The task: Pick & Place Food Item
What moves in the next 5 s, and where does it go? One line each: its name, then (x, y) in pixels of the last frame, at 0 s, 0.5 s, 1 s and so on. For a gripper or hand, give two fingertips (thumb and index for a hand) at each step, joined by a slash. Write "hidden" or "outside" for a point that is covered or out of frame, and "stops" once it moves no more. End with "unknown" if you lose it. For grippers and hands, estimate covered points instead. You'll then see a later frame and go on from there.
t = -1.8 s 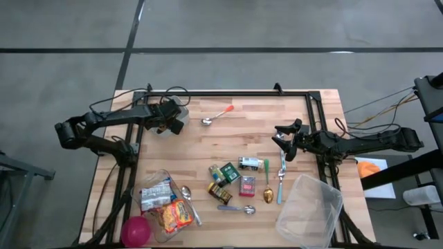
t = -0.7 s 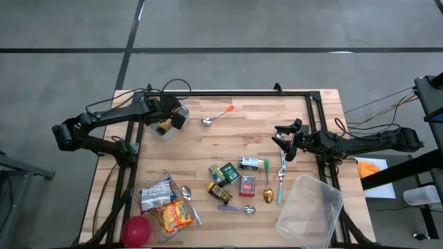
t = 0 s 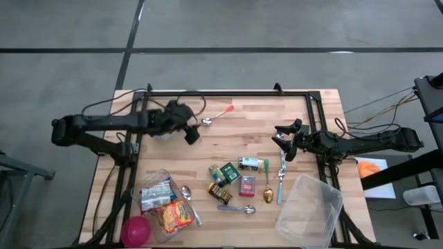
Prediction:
blue-label herb jar: (217, 175) (217, 175) (217, 175) (217, 175) (218, 176) (219, 175) (221, 175) (216, 171) (211, 167) (201, 161) (194, 157)
hand on the left: outside outside outside outside outside outside outside outside outside (320, 71)/(314, 73) (320, 95)/(315, 99)
hand on the right: outside outside outside outside outside outside outside outside outside (352, 59)/(355, 66) (335, 101)/(338, 108)
robot's left gripper: (193, 113)/(201, 124) (209, 146)/(208, 161) (218, 160)/(214, 175) (219, 164)/(215, 177) (215, 164)/(212, 177) (215, 165)/(213, 174) (215, 165)/(213, 174) (210, 166)/(209, 174) (200, 163)/(202, 171) (192, 161)/(198, 166) (189, 158)/(196, 160)

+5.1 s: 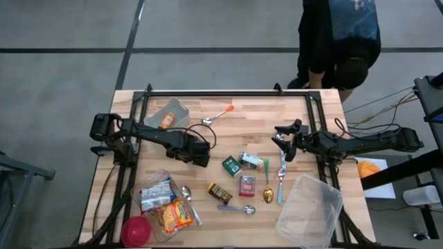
hand on the left: (320, 97)/(315, 100) (320, 97)/(315, 100) (335, 74)/(333, 81) (376, 32)/(372, 40) outside outside outside outside outside outside outside
hand on the right: (333, 106)/(336, 113) (333, 107)/(336, 114) (346, 89)/(350, 96) (393, 35)/(400, 41) outside outside outside outside outside outside outside
robot's left gripper: (188, 158)/(196, 160) (188, 159)/(196, 161) (185, 158)/(199, 162) (187, 156)/(201, 162) (193, 145)/(203, 157) (195, 141)/(204, 153) (195, 142)/(204, 154) (196, 144)/(205, 156) (198, 147)/(203, 153) stops

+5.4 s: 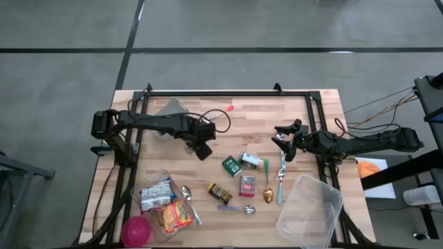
blue-label herb jar: (191, 147) (181, 132) (174, 120) (173, 121) (172, 123) (172, 125) stops
robot's left gripper: (196, 140)/(200, 145) (183, 119)/(188, 124) (171, 105)/(177, 109) (167, 107)/(172, 111) (170, 114)/(174, 119) (170, 119)/(175, 123) (169, 117)/(178, 125) (169, 114)/(179, 123) (176, 106)/(187, 114) (188, 113)/(199, 122) (202, 134)/(214, 140)

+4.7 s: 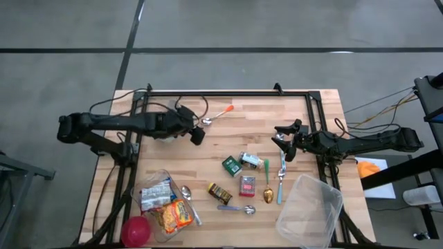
white-label spice grinder: (251, 161) (251, 161) (251, 161) (251, 161) (251, 161) (252, 160) (253, 159) (253, 159) (253, 159) (250, 151) (232, 131)
robot's left gripper: (192, 120)/(203, 128) (212, 135)/(224, 142) (238, 140)/(240, 156) (254, 150)/(250, 166) (254, 154)/(250, 168) (251, 152)/(249, 166) (252, 154)/(250, 165) (252, 154)/(250, 165) (252, 154)/(250, 165) (251, 146)/(251, 158) (228, 127)/(234, 138)

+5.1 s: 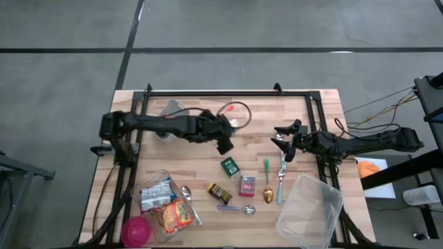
white-label spice grinder: (227, 127) (191, 116) (176, 114) (170, 114) (172, 115) (174, 116) stops
robot's left gripper: (220, 124)/(227, 134) (183, 115)/(194, 122) (167, 113)/(179, 118) (161, 113)/(172, 118) (167, 117)/(177, 121) (170, 121)/(180, 125) (169, 121)/(181, 125) (169, 112)/(182, 118) (180, 112)/(192, 122) (200, 136)/(204, 153) (212, 159)/(212, 177)

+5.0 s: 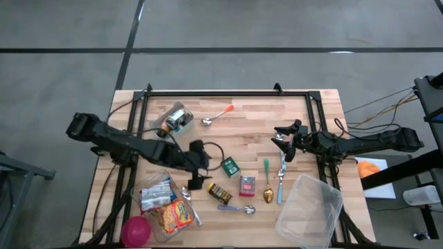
dark bottle with yellow cap: (219, 193) (219, 193) (219, 193) (221, 192) (222, 190) (223, 189) (224, 186) (211, 156) (198, 142) (184, 132) (170, 123)
robot's left gripper: (212, 159)/(212, 177) (219, 173)/(216, 191) (219, 180)/(215, 197) (218, 179)/(215, 195) (217, 180)/(215, 191) (217, 180)/(215, 189) (217, 177)/(216, 186) (203, 151)/(207, 160) (174, 135)/(181, 142) (161, 130)/(170, 135) (156, 130)/(165, 133)

